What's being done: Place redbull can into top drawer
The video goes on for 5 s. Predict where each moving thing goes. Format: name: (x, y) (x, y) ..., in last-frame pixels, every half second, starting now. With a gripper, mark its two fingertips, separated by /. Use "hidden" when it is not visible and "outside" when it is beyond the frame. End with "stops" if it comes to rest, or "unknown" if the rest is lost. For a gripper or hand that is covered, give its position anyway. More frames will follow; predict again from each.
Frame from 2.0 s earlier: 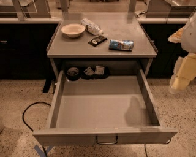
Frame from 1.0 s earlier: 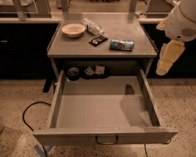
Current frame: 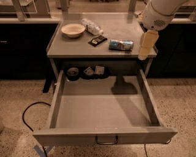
blue and silver Red Bull can: (121, 45) (121, 45) (121, 45) (121, 45) (121, 45) (121, 45) (121, 45) (121, 45) (121, 45) (121, 45) (125, 41)
robot gripper: (142, 58)/(143, 42) (137, 53)/(138, 37) (130, 48)/(131, 34) (124, 47)/(125, 34) (120, 50)/(122, 37) (117, 52)/(119, 39) (115, 52)/(118, 39) (116, 52)/(119, 40) (117, 54)/(119, 41) (117, 55)/(120, 41) (121, 50)/(124, 37)

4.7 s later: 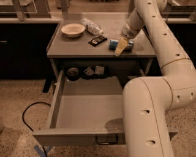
blue and silver Red Bull can: (121, 45) (127, 39) (134, 32) (137, 31) (136, 40) (135, 48) (131, 57) (123, 68) (116, 78) (113, 84) (112, 85)
robot gripper: (117, 55)/(120, 42) (123, 47)/(126, 34) (128, 39)/(132, 27) (132, 37)/(136, 24) (130, 46)/(134, 33) (129, 55)/(133, 41) (125, 64)/(129, 49) (117, 75)/(120, 61) (111, 85)/(113, 71) (109, 90)/(110, 76) (107, 91)/(108, 78)

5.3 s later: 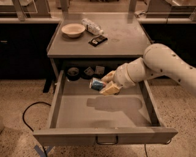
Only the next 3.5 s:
blue and silver Red Bull can: (105, 86) (95, 88) (95, 91) (97, 95) (96, 98) stops
robot gripper: (100, 93)/(103, 80) (90, 94)/(93, 82) (91, 96)/(93, 86) (93, 100)/(96, 90) (93, 102)/(95, 92) (93, 102)/(96, 92) (93, 101)/(96, 91) (93, 102)/(96, 90)

